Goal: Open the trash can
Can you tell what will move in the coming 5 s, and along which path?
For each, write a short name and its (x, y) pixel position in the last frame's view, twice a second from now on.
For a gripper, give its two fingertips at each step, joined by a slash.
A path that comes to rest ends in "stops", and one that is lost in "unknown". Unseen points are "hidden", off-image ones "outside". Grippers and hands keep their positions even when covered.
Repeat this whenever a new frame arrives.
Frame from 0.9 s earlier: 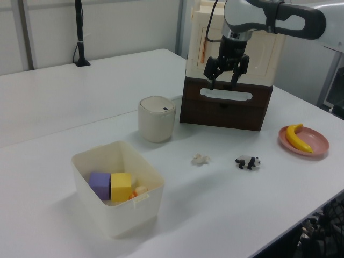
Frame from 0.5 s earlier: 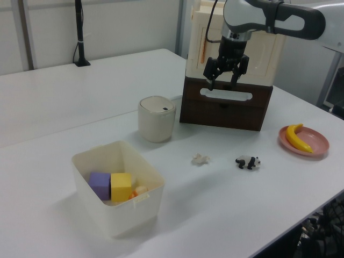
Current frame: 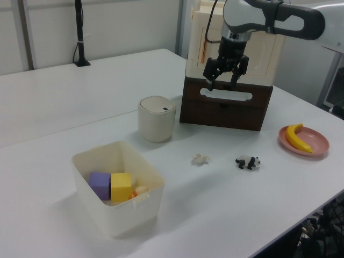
white trash can lid: (157, 104) (157, 104) (157, 104) (157, 104) (157, 104) (157, 104) (157, 104) (157, 104) (157, 105) (157, 104) (153, 95)
gripper: (231, 86)/(210, 89) (229, 89)/(211, 92) (218, 93)/(217, 93) (208, 88)/(207, 88) (184, 91)/(184, 91) (168, 95)/(168, 95) (163, 102)/(162, 102) (163, 103)/(163, 103) (164, 107)/(164, 107) (164, 106)/(164, 106) (183, 88)/(178, 89)

